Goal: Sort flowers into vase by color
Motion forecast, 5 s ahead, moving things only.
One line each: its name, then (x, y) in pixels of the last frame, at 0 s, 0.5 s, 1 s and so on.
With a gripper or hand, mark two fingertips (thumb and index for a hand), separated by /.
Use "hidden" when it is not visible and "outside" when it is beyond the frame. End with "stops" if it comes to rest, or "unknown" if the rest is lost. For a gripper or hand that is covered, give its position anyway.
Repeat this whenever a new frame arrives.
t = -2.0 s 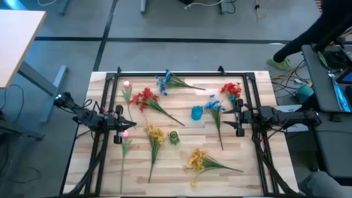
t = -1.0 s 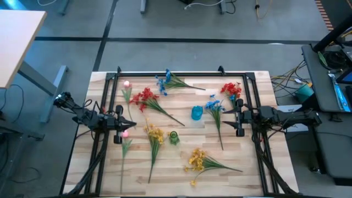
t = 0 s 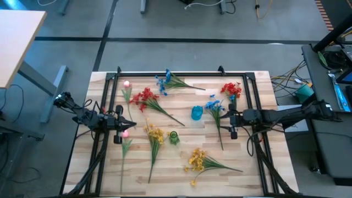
blue flower bunch: (217, 114) (217, 114) (217, 114) (217, 114) (217, 114) (216, 114) (216, 114) (214, 112) (216, 94) (227, 88) (223, 90)
robot's left gripper: (137, 124)/(137, 124) (133, 120)/(133, 120) (126, 112)/(126, 112) (137, 115)/(137, 115) (141, 115)/(141, 115) (140, 112)/(140, 112) stops
robot's right gripper: (218, 126)/(217, 119) (214, 119)/(215, 113) (208, 117)/(208, 111) (210, 118)/(213, 114) (219, 123)/(224, 120) (220, 126)/(228, 122) (215, 125)/(221, 122) (219, 122)/(219, 122) (218, 104)/(218, 104) (215, 94)/(215, 93) (209, 96)/(209, 95)

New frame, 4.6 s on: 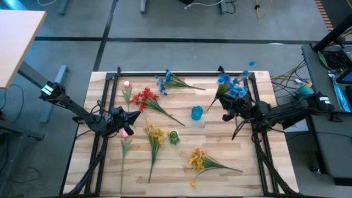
blue flower bunch: (229, 88) (221, 91) (213, 93) (208, 96) (206, 98) stops
pink tulip: (124, 153) (124, 153) (124, 153) (124, 153) (124, 153) (124, 153) (124, 153) (124, 153) (124, 153) (126, 150) (129, 146)
robot's left gripper: (141, 112)/(141, 112) (141, 112)/(141, 112) (141, 112)/(141, 112) (141, 112)/(141, 112) (141, 112)/(141, 112) (147, 123)/(147, 123) (135, 146)/(135, 146) (131, 155)/(132, 155) (119, 152)/(126, 155) (122, 153)/(126, 155) (126, 149)/(126, 149)
robot's right gripper: (217, 94)/(217, 93) (207, 96)/(207, 96) (202, 97)/(202, 97) (200, 99)/(202, 96) (198, 103)/(202, 97) (200, 109)/(205, 100) (209, 114)/(214, 106) (213, 137)/(217, 129) (215, 145)/(218, 137) stops

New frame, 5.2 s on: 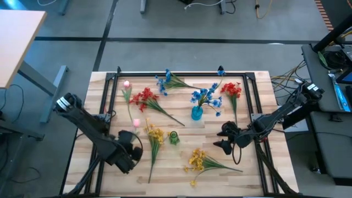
pink tulip: (130, 145) (149, 130) (164, 116) (165, 112) (168, 113) (171, 115) (171, 115) (179, 122) stops
human hand: outside outside outside outside outside (323, 6)/(326, 9) (320, 12)/(321, 16) (262, 3)/(266, 6) (257, 7)/(260, 11) (249, 11)/(251, 15) (222, 13)/(223, 18)
robot's left gripper: (133, 143)/(133, 143) (157, 128)/(157, 128) (170, 118)/(170, 118) (170, 118)/(170, 118) (172, 118)/(172, 118) (174, 120)/(174, 120) (175, 121)/(175, 121) (181, 125)/(181, 126) (179, 125)/(180, 134) (162, 125)/(165, 135) (150, 129)/(154, 137)
robot's right gripper: (214, 144)/(217, 135) (213, 142)/(216, 134) (213, 141)/(216, 133) (212, 141)/(216, 133) (212, 141)/(216, 133) (212, 141)/(216, 133) (212, 141)/(216, 133) (212, 141)/(216, 133) (212, 144)/(215, 135) (215, 159)/(216, 148) (214, 171)/(216, 159)

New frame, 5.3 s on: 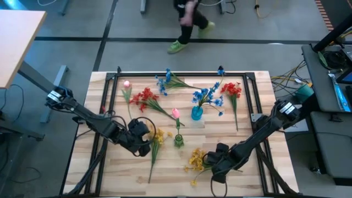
yellow flower bunch: (207, 164) (207, 164) (207, 161) (207, 155) (213, 148) (212, 137) (203, 135) (195, 134) (188, 131) (183, 129) (181, 131)
human hand: (180, 21)/(182, 25) (177, 25)/(178, 30) (161, 23)/(164, 28) (153, 27)/(155, 31) (144, 31)/(146, 35) (149, 28)/(152, 33) (153, 26)/(157, 31) (146, 27)/(148, 32) (133, 29)/(136, 33) (117, 30)/(119, 34) (100, 34)/(103, 37)
robot's right gripper: (213, 172)/(215, 160) (212, 170)/(213, 162) (212, 163)/(212, 162) (207, 156)/(207, 155) (207, 149)/(207, 148) (205, 139)/(205, 138) (194, 137)/(194, 136) (188, 132)/(188, 132) (182, 133)/(182, 132) (180, 132)/(181, 128) (180, 137)/(181, 126)

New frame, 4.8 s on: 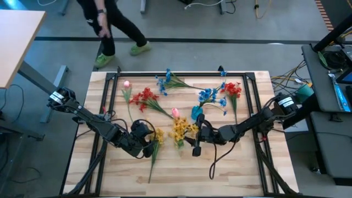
yellow flower bunch: (155, 144) (155, 144) (155, 144) (155, 144) (155, 144) (156, 147) (153, 139) (149, 130) (157, 162) (152, 169) (153, 144)
robot's left gripper: (154, 132)/(158, 140) (153, 135)/(158, 143) (145, 148)/(151, 153) (146, 151)/(155, 158) (151, 151)/(159, 157) (152, 152)/(152, 153) (150, 147)/(150, 147) (149, 135)/(149, 136) (158, 159)/(158, 159) (155, 164)/(155, 164) (164, 146)/(164, 146)
robot's right gripper: (180, 135)/(181, 127) (184, 137)/(186, 124) (191, 138)/(193, 124) (192, 140)/(193, 127) (192, 140)/(193, 127) (192, 140)/(193, 127) (192, 140)/(194, 127) (194, 138)/(196, 125) (194, 138)/(195, 124) stops

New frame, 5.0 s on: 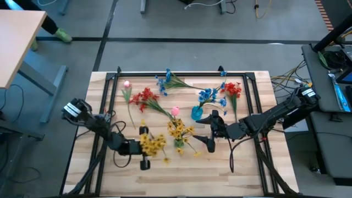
yellow flower bunch: (153, 144) (162, 136) (166, 127) (169, 129) (169, 130) (169, 129) (170, 128) (171, 127) (169, 124) (170, 124) (164, 134)
robot's left gripper: (164, 146)/(164, 146) (174, 139)/(174, 139) (175, 132)/(175, 132) (177, 134)/(177, 134) (177, 134)/(177, 135) (176, 133)/(178, 138) (176, 133)/(178, 143) (176, 134)/(178, 145) (172, 131)/(175, 141) (173, 134)/(175, 140) (167, 132)/(171, 140)

